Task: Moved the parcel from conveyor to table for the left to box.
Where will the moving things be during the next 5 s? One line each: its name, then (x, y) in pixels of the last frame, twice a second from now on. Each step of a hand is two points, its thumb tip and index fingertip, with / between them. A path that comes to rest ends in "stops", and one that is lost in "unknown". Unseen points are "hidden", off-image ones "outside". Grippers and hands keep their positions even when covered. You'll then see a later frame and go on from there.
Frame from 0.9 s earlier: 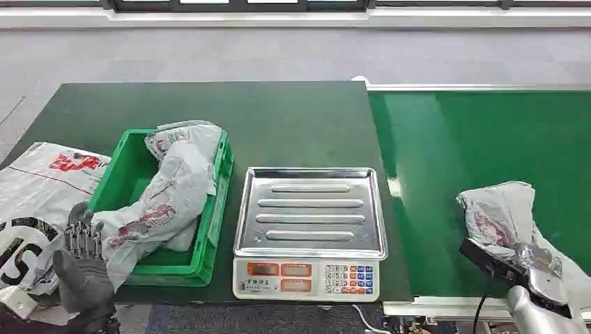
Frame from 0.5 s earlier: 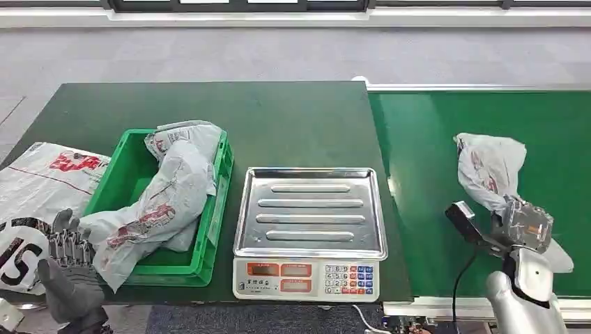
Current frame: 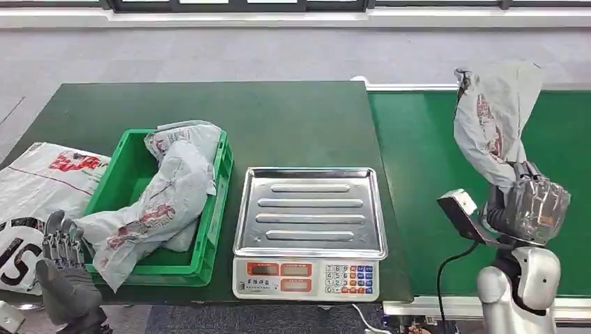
gray plastic parcel with red print: (502, 137) (342, 118) (300, 152) (315, 181) (313, 188) (314, 192) (314, 192) (319, 194) (346, 204) (343, 195) (266, 132)
left robot hand: (42, 263)/(57, 211) (74, 243)/(93, 197) (84, 235)/(105, 190) (86, 228)/(105, 184) (87, 227)/(105, 183) (116, 222)/(127, 179) (233, 211)/(224, 166) (281, 212)/(290, 170) (312, 212)/(316, 185) (312, 199)/(315, 179) (250, 147)/(250, 126)
right robot hand: (495, 185)/(513, 163) (362, 171)/(365, 143) (323, 187)/(321, 156) (324, 197)/(329, 148) (305, 205)/(332, 146) (323, 216)/(368, 151) (381, 240)/(501, 143) (382, 225)/(503, 137) (364, 218)/(470, 125) (360, 214)/(458, 121) (367, 211)/(469, 125)

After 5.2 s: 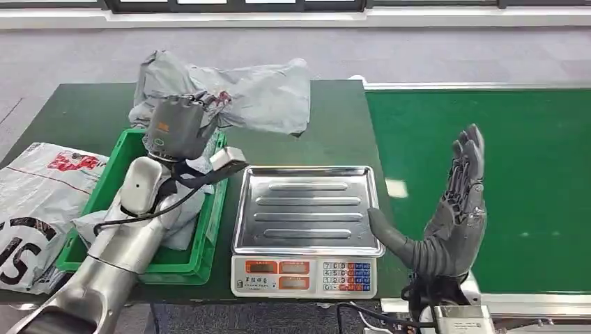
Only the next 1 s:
gray plastic parcel with red print: (220, 96) (184, 111) (173, 133)
left robot hand: (215, 117)/(211, 95) (186, 129)/(181, 108) (176, 154)/(171, 134)
right robot hand: (371, 210)/(475, 126) (384, 222)/(495, 144) (391, 226)/(505, 150)

